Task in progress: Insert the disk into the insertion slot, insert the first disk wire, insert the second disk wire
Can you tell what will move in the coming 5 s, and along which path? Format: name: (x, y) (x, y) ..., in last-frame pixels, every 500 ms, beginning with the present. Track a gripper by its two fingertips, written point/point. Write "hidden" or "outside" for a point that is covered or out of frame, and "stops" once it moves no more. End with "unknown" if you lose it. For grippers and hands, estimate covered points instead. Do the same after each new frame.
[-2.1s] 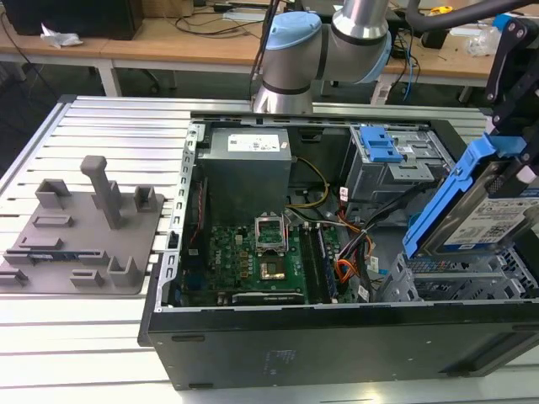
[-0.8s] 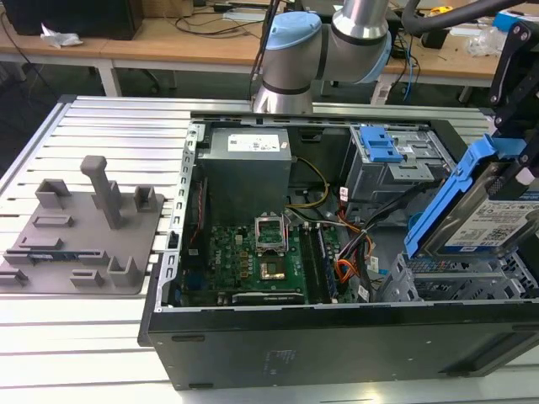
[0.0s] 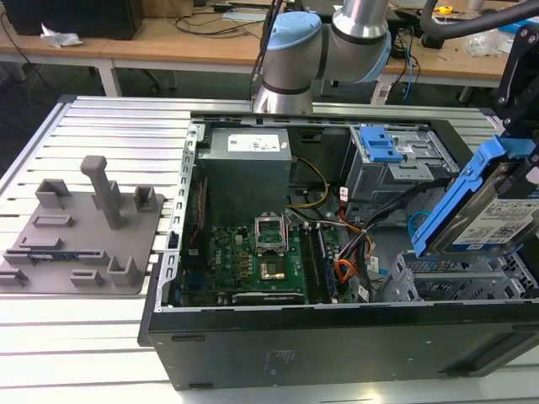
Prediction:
hard disk in blue caddy: (497, 203) (497, 203) (497, 203) (495, 205) (495, 206) (494, 209) (492, 212) (490, 215) (487, 218) (485, 220) (481, 227)
gripper: (492, 164)/(507, 188) (491, 165)/(506, 189) (491, 165)/(506, 189) (489, 166)/(504, 190) (488, 168)/(503, 192) (488, 171)/(503, 195) (486, 174)/(501, 198) (484, 176)/(499, 200) (482, 180)/(496, 203) (480, 183)/(494, 207) (475, 190)/(488, 213)

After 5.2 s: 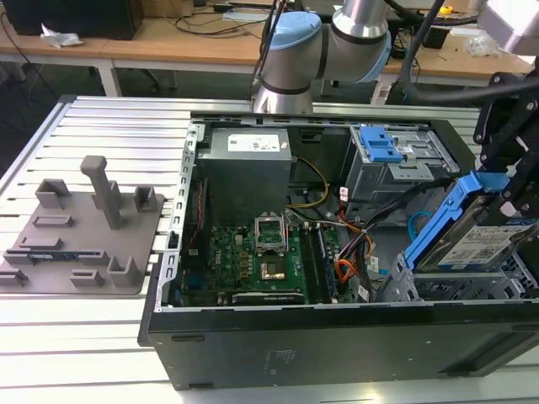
hard disk in blue caddy: (478, 231) (473, 237) (458, 257) (435, 284) stops
gripper: (473, 192)/(486, 215) (466, 201)/(479, 224) (460, 209)/(472, 232) (454, 205)/(474, 244) (453, 202)/(476, 247) (453, 202)/(476, 247) (453, 202)/(476, 247) (453, 202)/(476, 246) (453, 195)/(478, 235) (466, 197)/(491, 237) (466, 199)/(491, 237)

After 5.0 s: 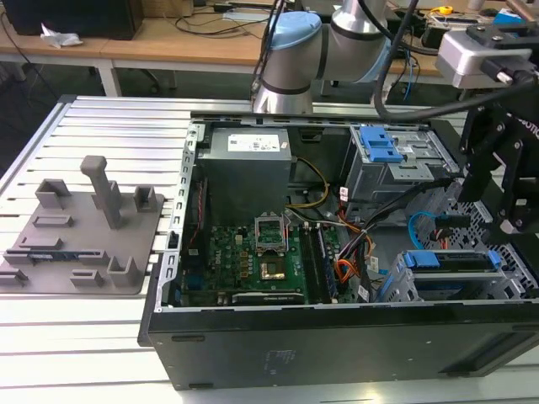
gripper: (466, 199)/(491, 237) (463, 197)/(490, 230) (467, 201)/(498, 231) (467, 200)/(498, 226) (462, 204)/(489, 230) (463, 196)/(491, 215) (461, 195)/(488, 213) (457, 191)/(482, 207) (454, 198)/(474, 212) (453, 206)/(466, 216) (451, 208)/(464, 218)

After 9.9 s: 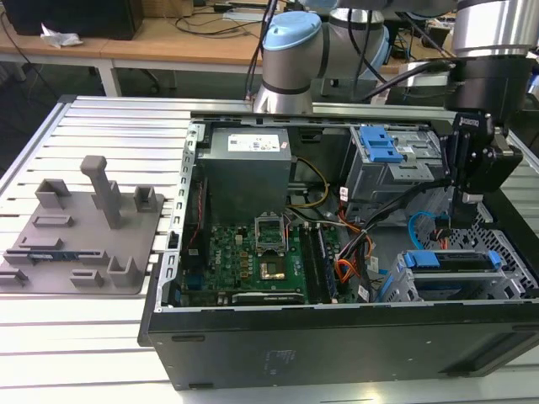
gripper: (458, 216)/(461, 218) (461, 219)/(463, 221) (459, 220)/(461, 222) (456, 218)/(459, 221) (459, 217)/(462, 220) (464, 219)/(467, 222) (468, 227)/(471, 230) stops

